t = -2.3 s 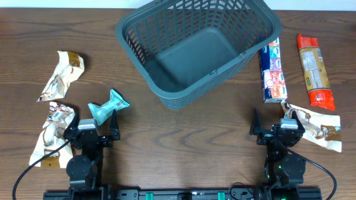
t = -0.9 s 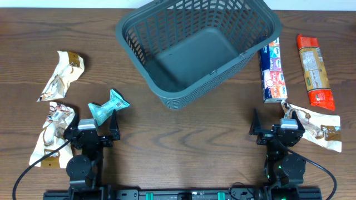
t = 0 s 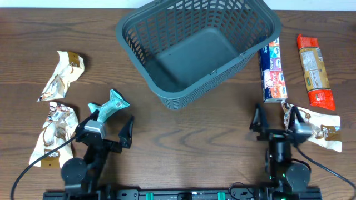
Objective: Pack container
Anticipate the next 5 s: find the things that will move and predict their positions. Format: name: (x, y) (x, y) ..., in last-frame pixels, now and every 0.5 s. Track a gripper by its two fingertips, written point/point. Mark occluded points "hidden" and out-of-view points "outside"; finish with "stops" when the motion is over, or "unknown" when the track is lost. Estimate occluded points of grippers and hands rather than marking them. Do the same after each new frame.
robot's left gripper: (100, 111)/(129, 118) (89, 122)/(128, 143) (109, 117)/(139, 143) (102, 132)/(134, 144) (111, 140)/(139, 150) (110, 135)/(139, 136) (127, 116)/(157, 130) (116, 99)/(151, 113) (119, 102)/(153, 112) (133, 105)/(133, 106) (128, 102)/(128, 102)
robot's right gripper: (262, 104)/(291, 106) (267, 116)/(280, 102) (256, 116)/(263, 105) (304, 104)/(325, 116) (274, 91)/(309, 95) (289, 88)/(326, 101) (273, 64)/(308, 78) (301, 55)/(339, 66) (292, 59)/(334, 59) (330, 59)/(331, 59) outside

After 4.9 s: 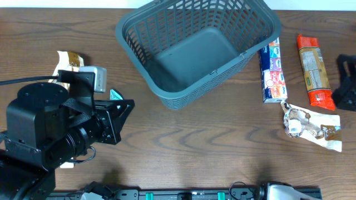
robot's left gripper: (128, 102)/(128, 102) (178, 121)/(178, 121) (206, 138)/(207, 138) (220, 127)/(220, 128) (214, 124)/(215, 125) (214, 128)/(214, 128) (212, 130)/(213, 130) (202, 116)/(203, 117) (191, 105)/(192, 105) (189, 103)/(190, 103) (181, 97)/(182, 97)
robot's right gripper: (350, 57)/(350, 57) (326, 12)/(326, 12) (265, 18)/(265, 18) (265, 33)/(265, 33) (269, 36)/(269, 36) (255, 40)/(255, 40) (249, 41)/(249, 41) (251, 46)/(251, 46) stops

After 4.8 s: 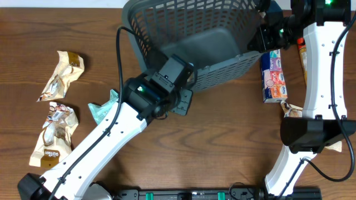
robot's left gripper: (182, 98)/(183, 98) (178, 94)/(178, 94) (163, 87)/(163, 87) (161, 84)/(162, 84) (150, 78)/(150, 78) (150, 77)/(151, 77) (146, 76)/(156, 77) (142, 75)/(159, 79) (117, 84)/(147, 91) (76, 107)/(118, 115) (75, 113)/(116, 120)
robot's right gripper: (251, 48)/(251, 48) (243, 52)/(243, 52) (231, 56)/(231, 56) (231, 56)/(231, 56) (230, 56)/(230, 56) (228, 57)/(228, 57) (216, 62)/(242, 53) (218, 45)/(245, 34) (237, 38)/(273, 27) (324, 53)/outside (330, 59)/outside

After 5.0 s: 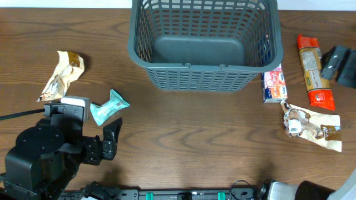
colourful Kleenex tissue multipack: (273, 69) (273, 69) (273, 69) (273, 69) (273, 69) (273, 69) (273, 69) (275, 68) (288, 53) (314, 18) (274, 7)
robot's left gripper: (75, 113)/(116, 120) (71, 119)/(113, 125) (66, 121)/(108, 127) (55, 126)/(98, 129) (54, 129)/(97, 132) stops
robot's right gripper: (330, 59)/outside (329, 53)/outside (308, 60)/(335, 67) (281, 69)/(306, 70) (273, 70)/(298, 68) (269, 77)/(294, 75) (263, 88)/(286, 87) (272, 90)/(275, 90) (281, 71)/(285, 72) (318, 19)/(323, 20) (260, 4)/(265, 3)

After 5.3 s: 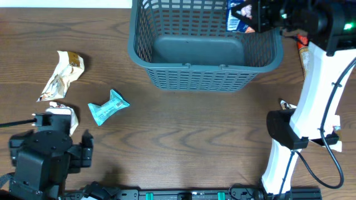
colourful Kleenex tissue multipack: (240, 4) (224, 16) (222, 24) (217, 29) (215, 32) (205, 44) (202, 47) stops
robot's left gripper: (35, 130)/(81, 131) (16, 129)/(66, 126) stops
robot's right gripper: (237, 11)/(242, 10) (220, 30)/(224, 28) (220, 43)/(224, 42) (216, 56)/(220, 54) (214, 58)/(218, 56) (201, 59)/(225, 50) (244, 4)/outside (354, 16)/outside (313, 49)/(346, 49) (325, 62)/outside (318, 75)/(348, 77)

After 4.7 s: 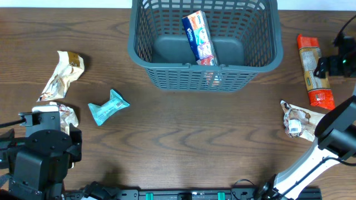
red-ended spaghetti packet: (315, 72) (315, 72) (315, 72) (315, 71) (319, 67) (303, 52) (273, 30) (242, 8) (228, 20) (221, 37) (219, 50)
robot's right gripper: (318, 75)/(348, 74) (318, 74)/(348, 77) (304, 84)/(331, 84) (307, 87)/(333, 86) (319, 85)/(320, 85) (310, 66)/(310, 66) outside outside (236, 38)/(237, 38) (226, 54)/(243, 40) (242, 16)/(271, 3)

